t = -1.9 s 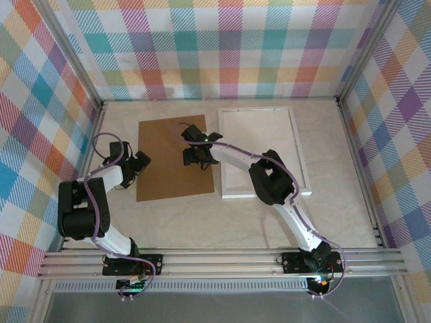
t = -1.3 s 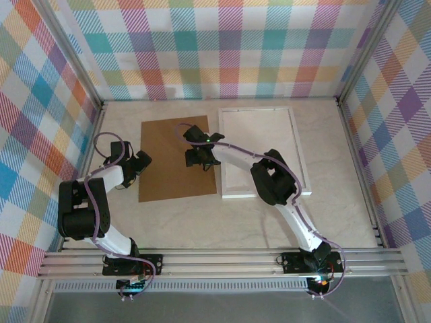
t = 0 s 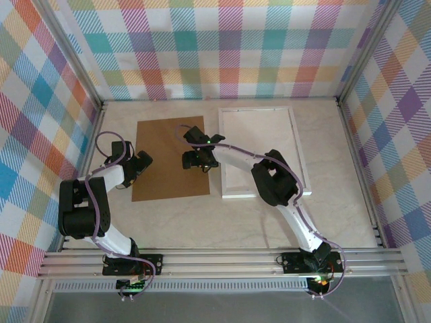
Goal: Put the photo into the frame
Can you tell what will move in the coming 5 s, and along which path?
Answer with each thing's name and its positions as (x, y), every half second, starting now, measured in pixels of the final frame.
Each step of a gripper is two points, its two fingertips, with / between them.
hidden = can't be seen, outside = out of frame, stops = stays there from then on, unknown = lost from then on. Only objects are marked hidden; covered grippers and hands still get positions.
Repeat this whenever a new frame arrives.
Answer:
brown backing board: (170, 157) (172, 156) (178, 152) (186, 149) (193, 149) (198, 149) (199, 149) (196, 144) (192, 141) (231, 115) (286, 99)
robot's left gripper: (133, 177)/(148, 161) (136, 175)/(151, 159) (140, 173)/(155, 158) (155, 167)/(171, 153) (160, 167)/(176, 153) (163, 167)/(179, 154) (163, 167)/(179, 154) (163, 167)/(179, 155) (162, 168)/(178, 155) (159, 156)/(179, 146) (197, 155)/(215, 152)
robot's right gripper: (187, 165)/(206, 164) (187, 163)/(206, 162) (189, 153)/(208, 154) (206, 155)/(224, 158) (211, 152)/(231, 156) (215, 149)/(234, 153) (214, 150)/(231, 155) (214, 142)/(223, 146) (208, 143)/(209, 143) (239, 122)/(240, 123) (297, 118)/(298, 119)

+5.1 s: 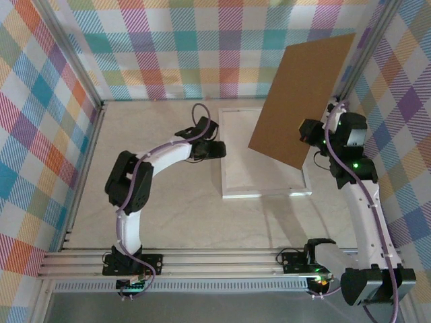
brown backing board: (296, 100) (304, 103) (291, 106) (258, 115) (224, 132) (223, 139) (222, 141) (222, 144) (221, 145) (221, 147) (221, 149)
white picture frame: (261, 150) (261, 150) (242, 155) (224, 154) stops
robot's left gripper: (205, 155)/(221, 153) (215, 159)/(225, 158) (200, 162)/(204, 162) (170, 161)/(182, 157) (155, 164)/(172, 151) (159, 164)/(176, 150) (163, 164)/(179, 150) (168, 163)/(183, 149) (162, 161)/(176, 146) (171, 162)/(184, 147) (181, 165)/(194, 151)
robot's right gripper: (303, 122)/(304, 122) (308, 126)/(309, 126) (299, 126)/(300, 126) (275, 126)/(276, 126) (247, 135)/(248, 135) (245, 141)/(245, 141) (244, 144)/(244, 144) (244, 147)/(244, 147) (244, 148)/(244, 148) (244, 152)/(244, 152) (243, 154)/(245, 156)

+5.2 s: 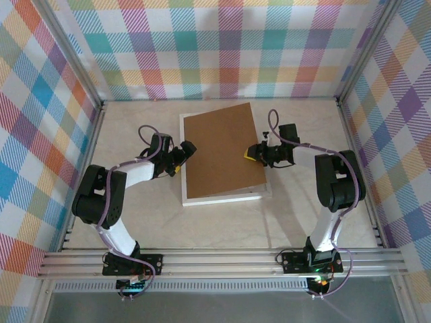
robot's right gripper: (244, 156)/(247, 159) (243, 157)/(251, 162) (243, 156)/(255, 160) (245, 156)/(261, 159) (252, 153)/(269, 155) (264, 166)/(281, 168) (257, 168)/(274, 170) (255, 163)/(271, 167) (253, 178)/(267, 182) (249, 176)/(262, 181) (253, 178)/(267, 183)

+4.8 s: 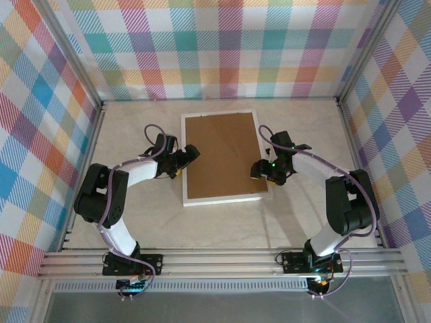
brown backing board: (223, 154) (222, 153) (222, 153) (222, 153) (222, 153) (222, 153) (222, 153) (215, 160) stops
white picture frame: (223, 155) (222, 155) (222, 155) (222, 154) (222, 154) (222, 154) (222, 154) (215, 161) stops
robot's left gripper: (182, 169)/(197, 156) (182, 169)/(197, 156) (181, 169)/(196, 156) (181, 171)/(197, 158) (162, 161)/(179, 148) (158, 163)/(176, 151) (159, 163)/(176, 151) (165, 163)/(180, 156) (169, 169)/(178, 166) (175, 168)/(178, 167) (177, 169)/(179, 168)
robot's right gripper: (253, 177)/(267, 181) (251, 175)/(264, 180) (250, 173)/(263, 178) (255, 175)/(271, 178) (254, 167)/(271, 169) (252, 148)/(263, 148) (257, 152)/(262, 152) (253, 165)/(258, 164) (250, 149)/(271, 152) (256, 133)/(269, 137) (256, 134)/(265, 137)

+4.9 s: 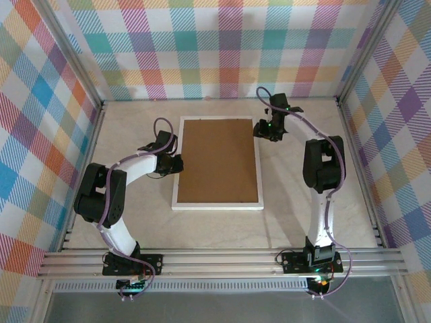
robot's right gripper: (256, 135)/(265, 137) (255, 134)/(264, 137) (255, 135)/(264, 138) (254, 135)/(263, 138) (253, 136)/(263, 139) (250, 138)/(262, 140) (249, 137)/(261, 139) (258, 134)/(270, 137) (260, 153)/(272, 156) (257, 157)/(269, 160) (256, 159)/(268, 162)

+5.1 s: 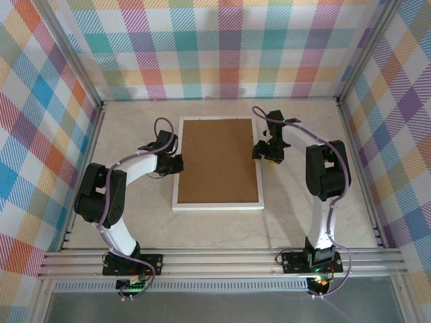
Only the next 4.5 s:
robot's right gripper: (256, 159)/(269, 162) (256, 158)/(269, 161) (254, 159)/(266, 162) (248, 159)/(261, 161) (246, 158)/(259, 161) (259, 160)/(273, 163) (257, 185)/(272, 186) (258, 181)/(272, 183) stops

